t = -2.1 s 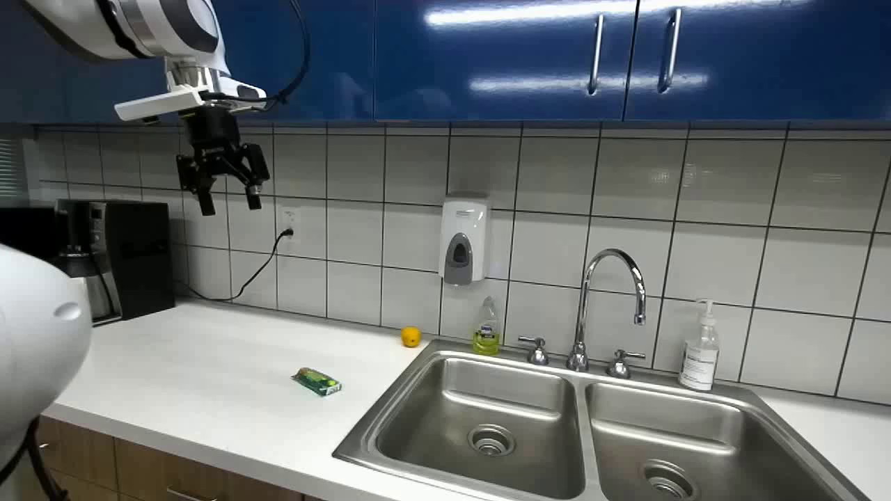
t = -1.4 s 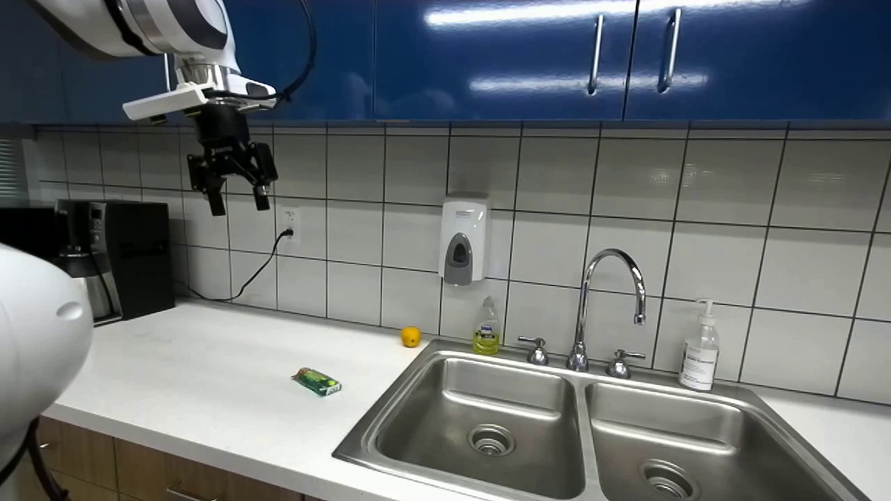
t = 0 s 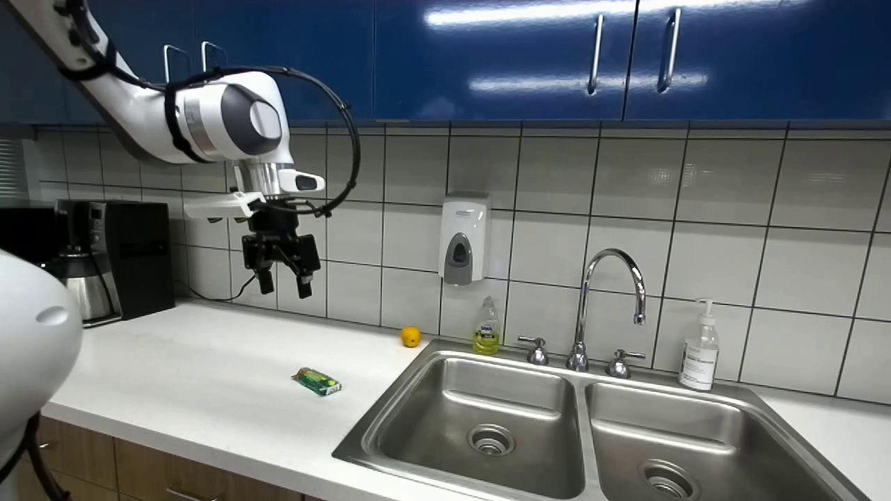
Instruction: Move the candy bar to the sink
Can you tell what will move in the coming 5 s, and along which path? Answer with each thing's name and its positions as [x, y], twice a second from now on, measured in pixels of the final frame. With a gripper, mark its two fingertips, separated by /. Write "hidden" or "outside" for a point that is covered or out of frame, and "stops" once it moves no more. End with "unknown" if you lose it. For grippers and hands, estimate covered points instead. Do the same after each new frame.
gripper: [307, 296]/[270, 293] [320, 337]/[283, 333] [325, 350]/[291, 345] [323, 361]/[292, 355] [330, 369]/[301, 363] [337, 373]/[310, 365] [337, 375]/[310, 367] [337, 375]/[310, 368] [337, 377]/[308, 370] [337, 375]/[303, 372] [335, 371]/[294, 374]

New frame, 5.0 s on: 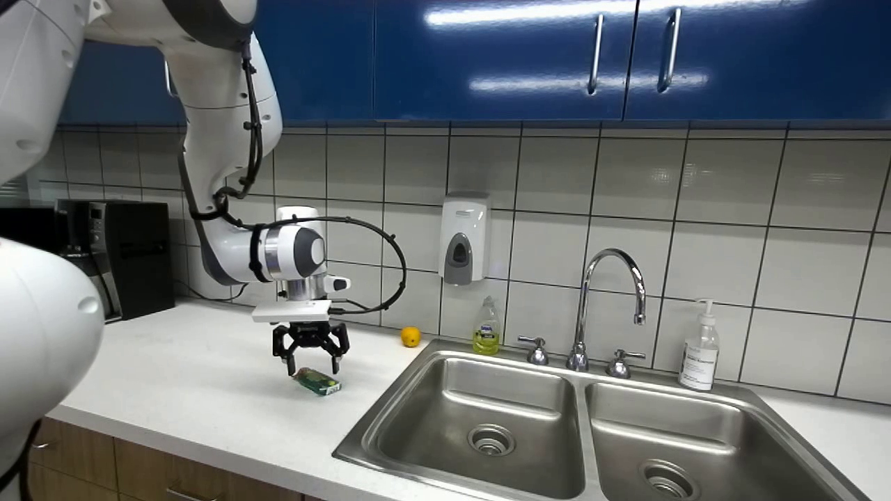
green candy bar: [317, 381] [317, 381] [317, 381] [317, 381] [317, 381] [317, 381] [317, 381] [317, 381] [317, 381] [319, 373] [322, 359]
gripper: [335, 371]/[294, 374] [334, 372]/[292, 380] [334, 371]/[293, 383] [333, 371]/[295, 384] [334, 371]/[299, 384] [334, 372]/[300, 385] [334, 374]/[300, 386] [328, 382]/[311, 388] [327, 382]/[313, 387] [328, 374]/[315, 379] [331, 360]/[318, 365]

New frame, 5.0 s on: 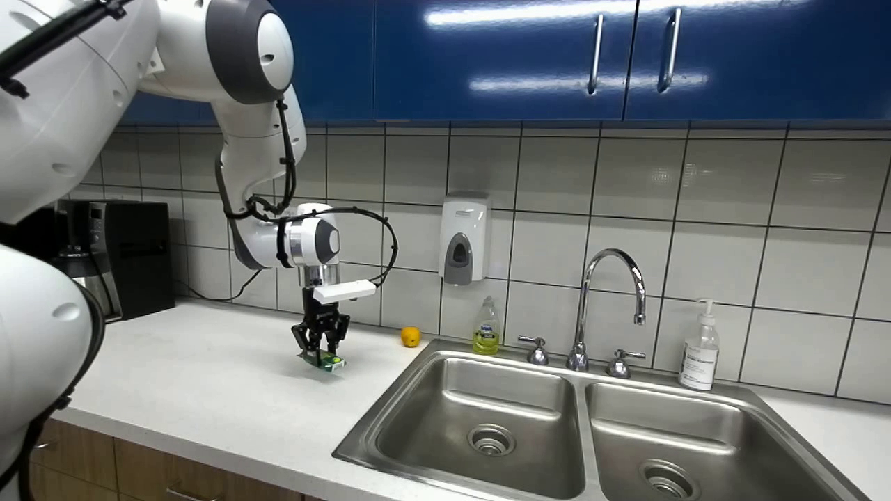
green candy bar: [322, 359] [321, 350] [316, 343] [316, 340] [336, 341] [364, 349] [402, 358] [433, 366] [458, 377] [476, 403] [476, 433]
gripper: [331, 360]/[318, 365] [330, 352]/[315, 356] [325, 343]/[308, 344] [325, 343]/[309, 342] [337, 348]/[324, 345] [366, 356]/[356, 352] [400, 366]/[391, 361] [434, 376]/[425, 370] [457, 387]/[448, 381] [474, 412]/[465, 406] [475, 441]/[465, 435]

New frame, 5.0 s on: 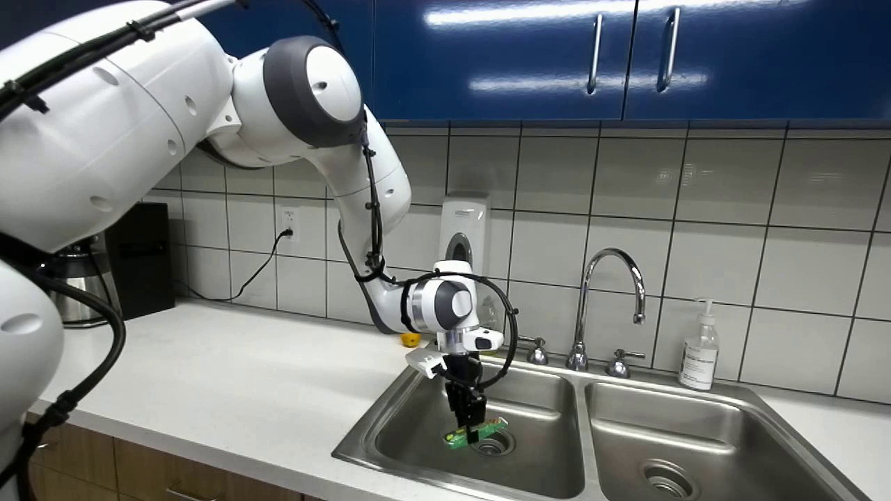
green candy bar: [476, 433] [474, 449] [473, 454] stops
gripper: [475, 441]/[465, 435] [471, 462]/[462, 455] [471, 465]/[461, 458] [471, 467]/[461, 461] [476, 465]/[456, 452] [480, 448]/[458, 435] [483, 419]/[461, 407] [455, 391]/[429, 381] [406, 367]/[372, 361] [361, 365]/[324, 359] [339, 363]/[299, 361]

